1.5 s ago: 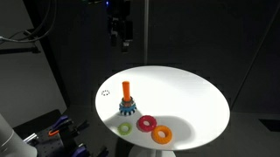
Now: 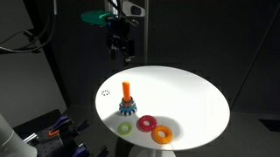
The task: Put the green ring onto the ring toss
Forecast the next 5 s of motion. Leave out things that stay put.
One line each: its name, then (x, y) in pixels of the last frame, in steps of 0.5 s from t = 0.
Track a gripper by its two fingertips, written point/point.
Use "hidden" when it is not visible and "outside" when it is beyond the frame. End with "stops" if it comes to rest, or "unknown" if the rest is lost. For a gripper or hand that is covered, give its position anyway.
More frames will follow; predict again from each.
gripper: (125, 67)/(114, 60) (125, 79)/(113, 72) (123, 92)/(112, 85) (124, 102)/(114, 94) (124, 103)/(113, 95) (124, 109)/(113, 101) (127, 117)/(116, 108) (127, 124)/(117, 114) (130, 128)/(119, 118) (131, 130)/(120, 120) (132, 131)/(120, 122)

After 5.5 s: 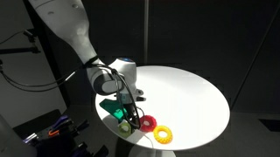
green ring: (125, 129) (125, 126) (125, 123) (126, 119) (125, 111) (125, 103) (124, 95) (123, 88) (123, 83) (124, 82) (126, 82)
gripper: (132, 133)/(120, 124) (131, 133)/(122, 126) (130, 132)/(121, 125) (131, 124)/(122, 117) (131, 116)/(122, 109) (131, 106)/(121, 99) (130, 97)/(120, 91) (129, 90)/(119, 84) (127, 85)/(118, 80) (128, 84)/(119, 79) (131, 85)/(122, 80)

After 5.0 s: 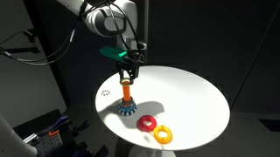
green ring: (126, 82) (126, 83) (126, 83) (125, 83) (125, 83) (126, 89) (126, 95) (127, 99) stops
gripper: (131, 85)/(122, 80) (131, 85)/(122, 81) (131, 86)/(122, 81) (130, 86)/(122, 81) (130, 86)/(121, 81) (130, 86)/(122, 82) (132, 86)/(122, 81) (131, 87)/(121, 81) (129, 85)/(119, 79) (125, 83)/(114, 77) (120, 82)/(109, 75)

